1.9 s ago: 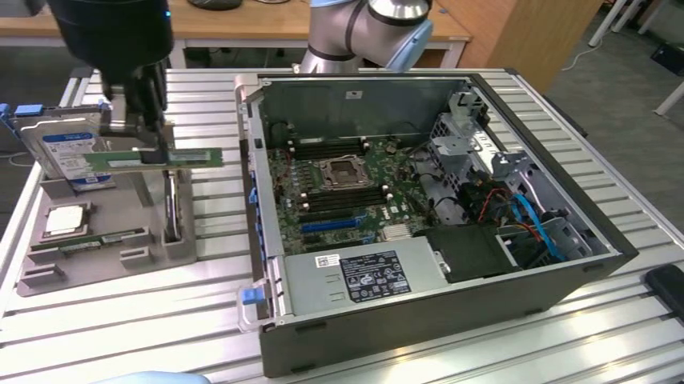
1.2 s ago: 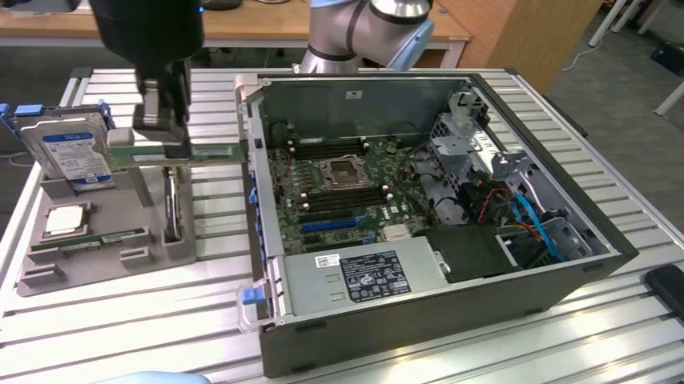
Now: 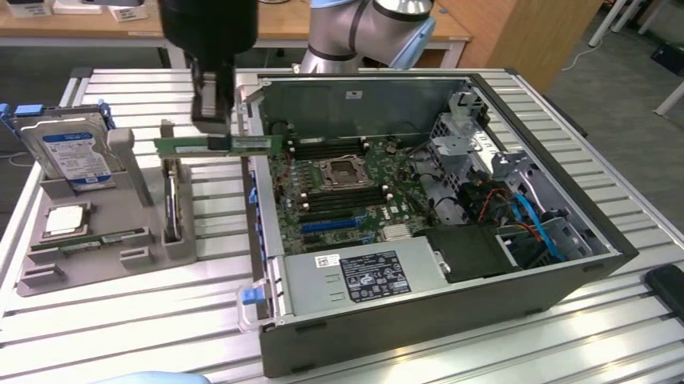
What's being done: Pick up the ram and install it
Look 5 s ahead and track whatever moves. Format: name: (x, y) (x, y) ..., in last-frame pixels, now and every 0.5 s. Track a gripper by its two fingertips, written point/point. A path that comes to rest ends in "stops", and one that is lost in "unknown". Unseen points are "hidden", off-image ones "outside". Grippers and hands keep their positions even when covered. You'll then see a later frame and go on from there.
green RAM stick: (218, 146) (227, 145) (233, 144) (234, 145) (237, 145) (249, 144) (267, 143) (284, 141) (301, 140) (317, 138) (332, 136)
gripper: (222, 143)/(222, 145) (235, 141)/(235, 143) (235, 141)/(235, 143) (236, 142)/(236, 144) (238, 142)/(238, 144) (253, 141)/(253, 143) (270, 140)/(270, 141) (288, 138)/(288, 140) (304, 137)/(305, 138) (320, 135)/(321, 137) (336, 133)/(337, 134)

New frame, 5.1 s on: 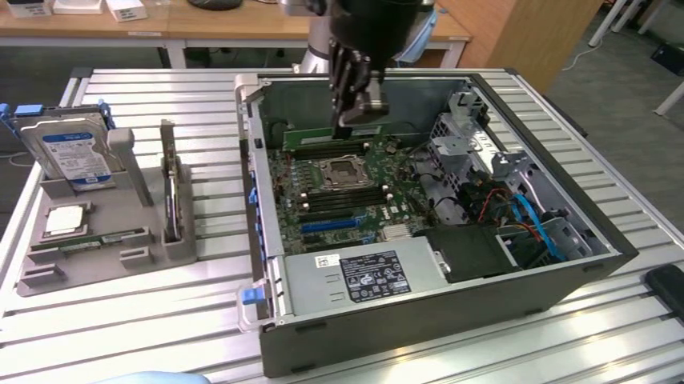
green RAM stick: (335, 135) (349, 134) (363, 132) (370, 131) (372, 129) (373, 126) (372, 124) (371, 121) (371, 119) (370, 115) (370, 113)
gripper: (339, 132)/(340, 134) (355, 130)/(355, 132) (369, 129)/(370, 130) (376, 127)/(377, 129) (378, 125)/(378, 127) (378, 123)/(378, 125) (377, 121)/(378, 123) (377, 119)/(377, 120) (375, 116)/(376, 117) (374, 112)/(374, 114) (373, 111)/(373, 112)

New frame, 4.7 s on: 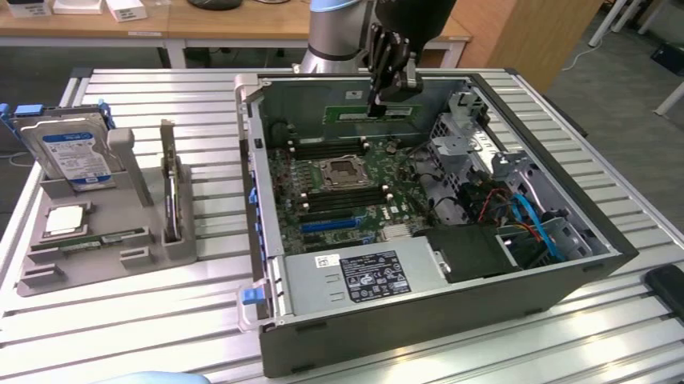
green RAM stick: (370, 113) (370, 113) (370, 113) (370, 114) (368, 118) (367, 123) (365, 128) (364, 133) (363, 138) (362, 143) (360, 148)
gripper: (373, 111)/(374, 113) (373, 111)/(373, 112) (373, 111)/(373, 112) (373, 111)/(373, 113) (372, 115)/(372, 116) (370, 120)/(371, 122) (369, 125)/(370, 127) (368, 131)/(368, 132) (367, 136)/(367, 137) (365, 141)/(366, 142) (364, 145)/(365, 147)

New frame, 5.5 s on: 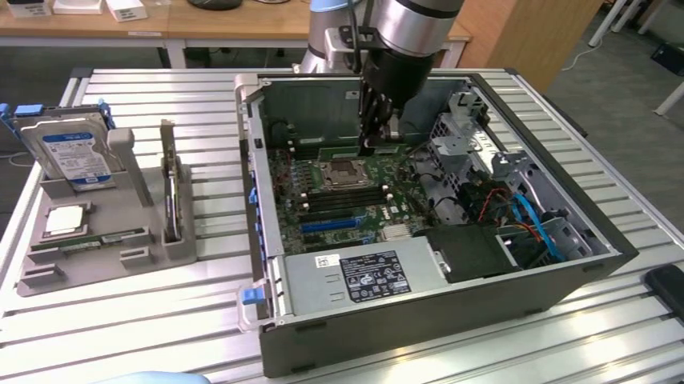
green RAM stick: (359, 153) (358, 154) (358, 156) (357, 159) (356, 163) (355, 168) (354, 172) (354, 176) (353, 179) stops
gripper: (363, 150)/(364, 151) (362, 152)/(362, 154) (362, 153)/(363, 154) (361, 157)/(362, 158) (360, 161)/(361, 163) (359, 165)/(360, 167) (358, 170)/(359, 171) (357, 174)/(358, 175) (357, 178)/(357, 179) stops

